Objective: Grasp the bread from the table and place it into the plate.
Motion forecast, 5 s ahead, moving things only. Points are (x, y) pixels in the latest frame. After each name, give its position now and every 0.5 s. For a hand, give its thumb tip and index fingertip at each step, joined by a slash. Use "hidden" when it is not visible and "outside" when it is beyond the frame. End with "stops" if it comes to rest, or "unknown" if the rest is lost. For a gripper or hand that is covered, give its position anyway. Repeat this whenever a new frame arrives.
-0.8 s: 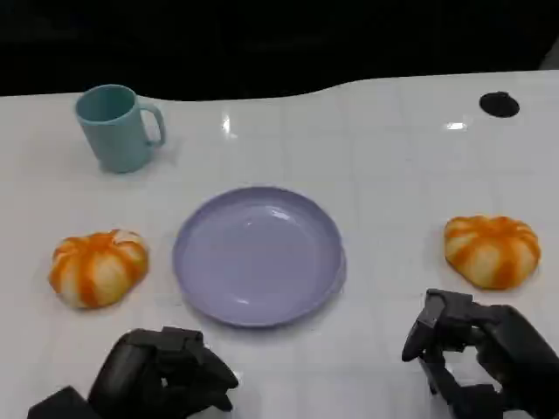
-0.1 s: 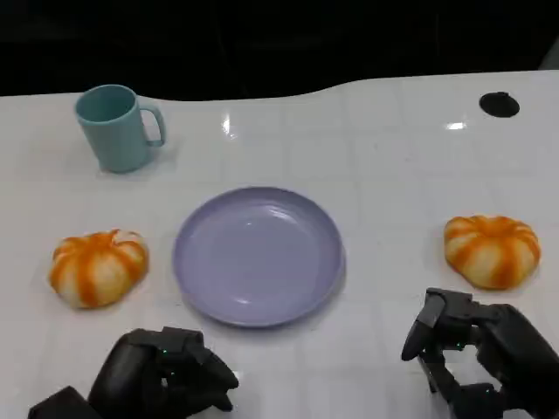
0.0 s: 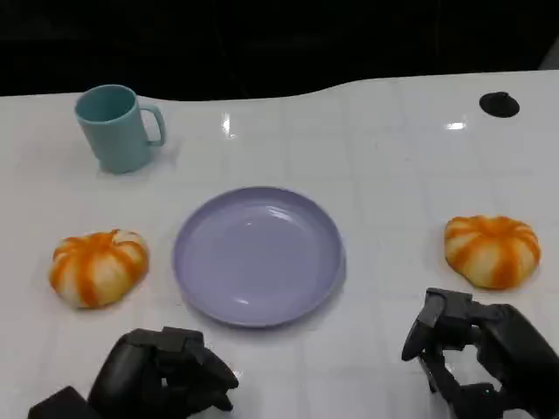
orange striped bread roll: (492, 252) (492, 252) (492, 252) (492, 252) (492, 252) (490, 253) (488, 253) (470, 246) (452, 239) (383, 230) (301, 230)
hand on the right: (433, 390)/(404, 358) (419, 381)/(397, 346) (435, 326)/(406, 271) (457, 317)/(426, 250) (479, 309)/(446, 229) (484, 300)/(454, 227) (479, 291)/(454, 237) (459, 285)/(436, 240) (439, 279)/(418, 244) (378, 278)/(355, 248) (304, 278)/(279, 252)

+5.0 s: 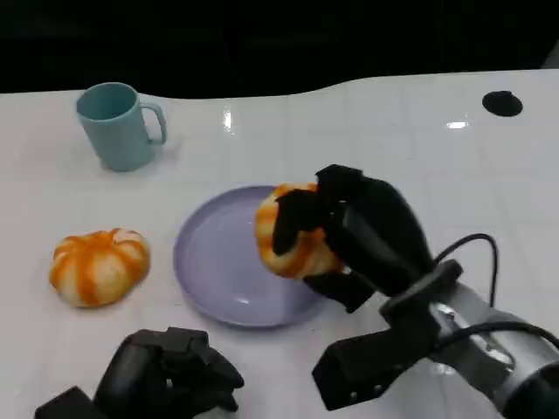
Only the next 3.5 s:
orange striped bread roll: (301, 230) (276, 251) (268, 258) (261, 265) (256, 270) stops
hand on the right: (304, 278)/(279, 252) (281, 292)/(247, 254) (291, 288)/(260, 237) (301, 285)/(273, 220) (323, 296)/(299, 230) (366, 329)/(343, 278) (408, 362)/(387, 327) (433, 382)/(413, 356)

